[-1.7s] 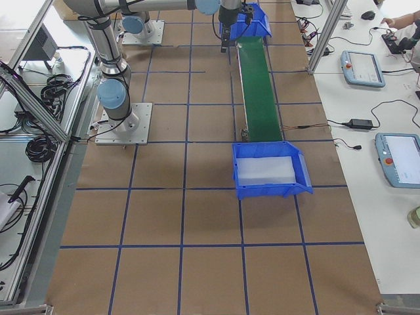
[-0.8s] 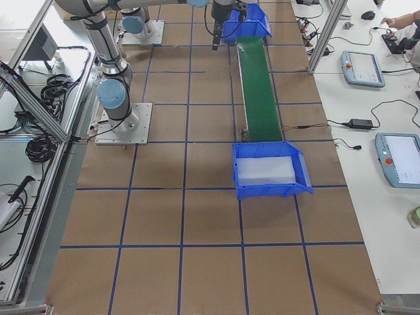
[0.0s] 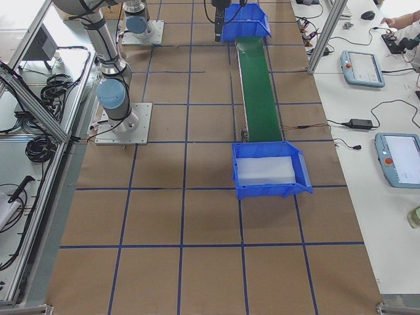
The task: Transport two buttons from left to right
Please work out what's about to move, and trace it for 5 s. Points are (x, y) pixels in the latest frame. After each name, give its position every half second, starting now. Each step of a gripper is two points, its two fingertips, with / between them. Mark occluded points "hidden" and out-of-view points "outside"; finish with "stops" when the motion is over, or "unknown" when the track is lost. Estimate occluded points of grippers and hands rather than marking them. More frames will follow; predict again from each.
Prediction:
robot's left gripper: outside (247, 2)/(235, 5) (244, 17)/(232, 18) (240, 25)/(229, 24) (237, 25)/(231, 25) (241, 14)/(238, 15) (243, 1)/(241, 3) (244, 7)/(243, 10) (257, 33)/(256, 36) (255, 45)/(256, 49) (251, 50)/(252, 53)
robot's right gripper: (225, 32)/(224, 44) (230, 38)/(229, 50) (231, 46)/(231, 57) (237, 49)/(236, 61) (239, 48)/(239, 60) (239, 45)/(239, 58) (241, 44)/(240, 57) (238, 45)/(238, 58) (238, 47)/(238, 60) (241, 48)/(241, 60) (241, 49)/(241, 62)

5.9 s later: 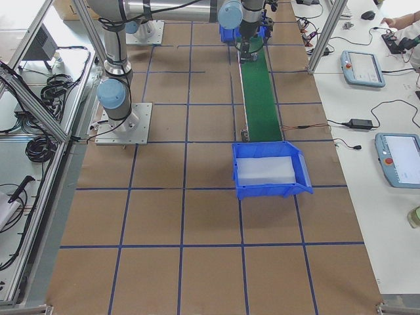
red push button: (250, 57) (251, 59) (251, 60) (251, 62) (251, 64) (252, 65) (252, 67) (252, 68) (252, 69) stops
robot's left gripper: (254, 20)/(254, 28) (255, 7)/(249, 13) (254, 5)/(244, 9) (254, 10)/(243, 13) (255, 15)/(243, 16) (256, 19)/(244, 20) (254, 24)/(245, 24) (251, 24)/(245, 24) (247, 4)/(242, 5) (247, 11)/(244, 14) (252, 37)/(252, 41)
robot's right gripper: (242, 51)/(242, 63) (246, 51)/(246, 64) (254, 55)/(254, 68) (262, 60)/(262, 74) (263, 60)/(264, 74) (261, 63)/(261, 77) (261, 63)/(261, 77) (260, 60)/(260, 74) (260, 57)/(261, 71) (258, 59)/(259, 72) (256, 60)/(257, 73)

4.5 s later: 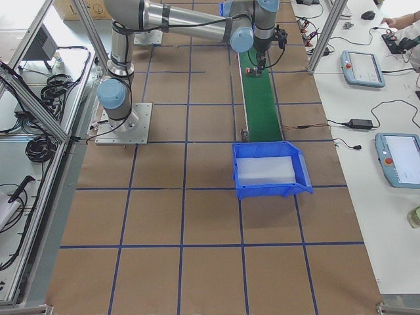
red push button: (253, 71) (253, 73) (253, 74) (253, 76) (254, 78) (254, 79) (254, 81) (254, 83) (256, 84) (258, 86) (261, 98)
robot's left gripper: (247, 9)/(244, 12) (252, 36)/(252, 40) (250, 42)/(251, 46) (248, 35)/(250, 43) (237, 1)/(237, 10) outside stops
robot's right gripper: (258, 58)/(259, 72) (256, 60)/(257, 73) (256, 60)/(257, 74) (257, 58)/(258, 72) (261, 62)/(263, 76) (262, 70)/(263, 84) (263, 74)/(264, 88) (261, 77)/(262, 90) (260, 79)/(261, 91) (261, 85)/(262, 89) (274, 88)/(276, 92)

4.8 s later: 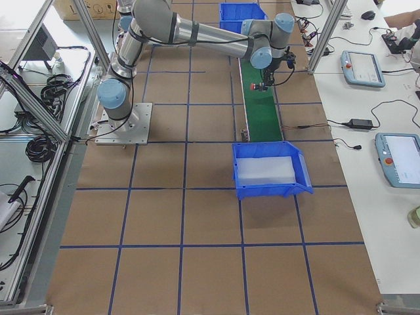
red push button: (259, 87) (264, 110) (270, 134) (275, 157) (271, 164) (268, 169) stops
yellow push button: hidden hidden hidden (253, 60) (253, 62) (253, 64) (254, 65) hidden hidden (255, 71) (255, 72)
robot's right gripper: (266, 84)/(267, 89) (282, 102)/(284, 106) (285, 138)/(288, 144) (281, 159)/(283, 165) (277, 163)/(279, 170) (273, 165)/(275, 172) (276, 152)/(281, 169) (279, 118)/(287, 135) (269, 91)/(275, 105) (265, 78)/(269, 90) (263, 76)/(266, 88)

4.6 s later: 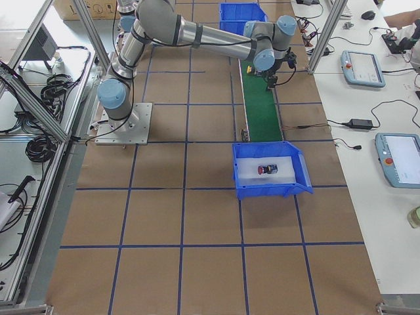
yellow push button: (255, 71) (255, 73) (255, 75) (255, 76) (255, 78) (256, 79) (256, 81) (257, 83) (257, 85) (260, 84) (266, 88)
robot's right gripper: (264, 77)/(267, 90) (264, 76)/(266, 88) (263, 73)/(265, 85) (263, 74)/(265, 86) (264, 76)/(266, 88) (265, 77)/(266, 90) (265, 77)/(266, 89) (264, 77)/(265, 89) (262, 81)/(263, 90) (264, 83)/(264, 89) (274, 82)/(275, 88)

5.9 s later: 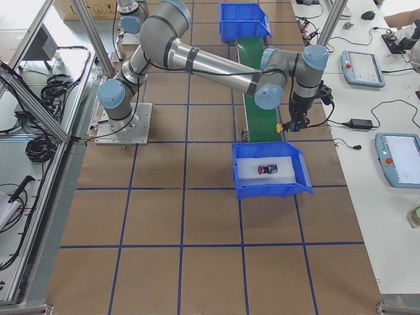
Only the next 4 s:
yellow push button: (286, 127) (286, 142) (286, 156) (285, 164) stops
robot's right gripper: (295, 131)/(298, 138) (296, 152)/(300, 160) (293, 158)/(296, 165) (291, 161)/(294, 168) (291, 158)/(296, 170) (291, 152)/(297, 164) (289, 110)/(296, 123) (268, 60)/(274, 72) (236, 40)/(239, 52)

